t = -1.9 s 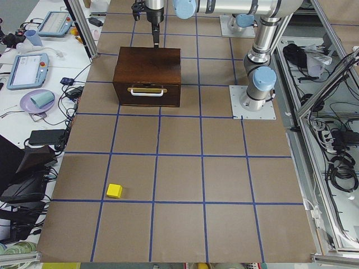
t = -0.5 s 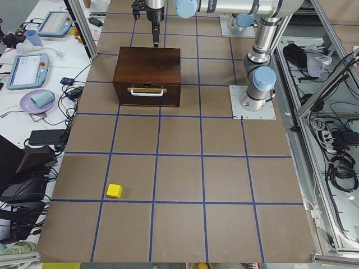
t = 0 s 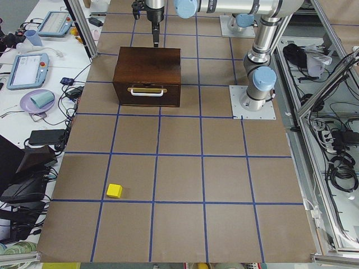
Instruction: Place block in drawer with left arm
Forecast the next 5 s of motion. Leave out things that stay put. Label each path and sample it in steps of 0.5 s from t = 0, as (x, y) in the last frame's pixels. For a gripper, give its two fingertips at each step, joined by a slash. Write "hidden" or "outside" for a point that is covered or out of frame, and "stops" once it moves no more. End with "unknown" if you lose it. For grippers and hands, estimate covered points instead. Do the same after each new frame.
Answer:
robot's left gripper: (156, 47)/(155, 35) (152, 51)/(151, 39) (141, 77)/(142, 64) (135, 101)/(138, 86) (136, 108)/(140, 93) (139, 108)/(143, 92) (141, 109)/(144, 93) (141, 109)/(144, 93) (141, 110)/(144, 95) (141, 111)/(144, 96) (142, 114)/(144, 99)

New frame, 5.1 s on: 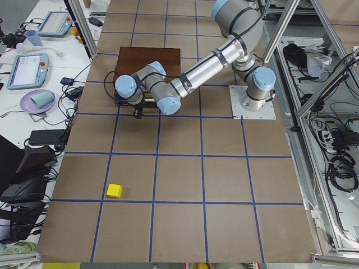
robot's left gripper: (142, 114)/(144, 100) (143, 118)/(145, 103) (143, 121)/(145, 106) (144, 123)/(146, 108) (144, 125)/(146, 110) (145, 127)/(147, 112) (145, 129)/(147, 114) (146, 130)/(148, 115) (146, 130)/(148, 115) (146, 130)/(148, 115) (146, 133)/(148, 117)

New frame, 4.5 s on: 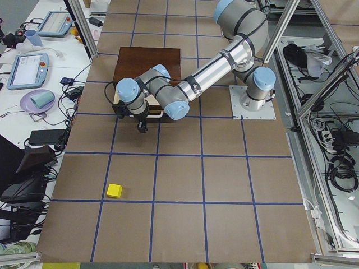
yellow block: (114, 191) (114, 191) (114, 191) (114, 191) (114, 191) (114, 191) (114, 191) (115, 190) (115, 189) (117, 181) (124, 153)
robot's left gripper: (146, 130)/(148, 115) (146, 133)/(148, 118) (138, 148)/(139, 130) (124, 163)/(125, 145) (117, 178)/(120, 160) (115, 193)/(120, 175) (113, 199)/(120, 182) (113, 200)/(119, 182) (114, 196)/(118, 186) (116, 190)/(120, 179) (123, 165)/(127, 154)

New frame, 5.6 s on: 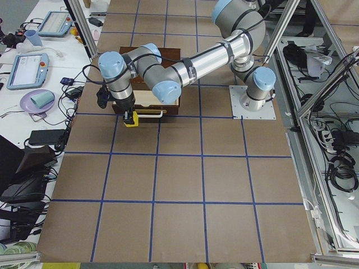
yellow block: (132, 119) (137, 110) (143, 101) (148, 93) (147, 95) (147, 98) stops
robot's left gripper: (133, 124)/(133, 114) (139, 99)/(139, 90) (145, 94)/(145, 85) (149, 97)/(150, 89) (148, 102)/(149, 94) (147, 103)/(148, 94) (148, 97)/(149, 83) (159, 80)/(160, 66) (164, 64)/(163, 51) (164, 50)/(164, 39) (164, 47)/(164, 36)

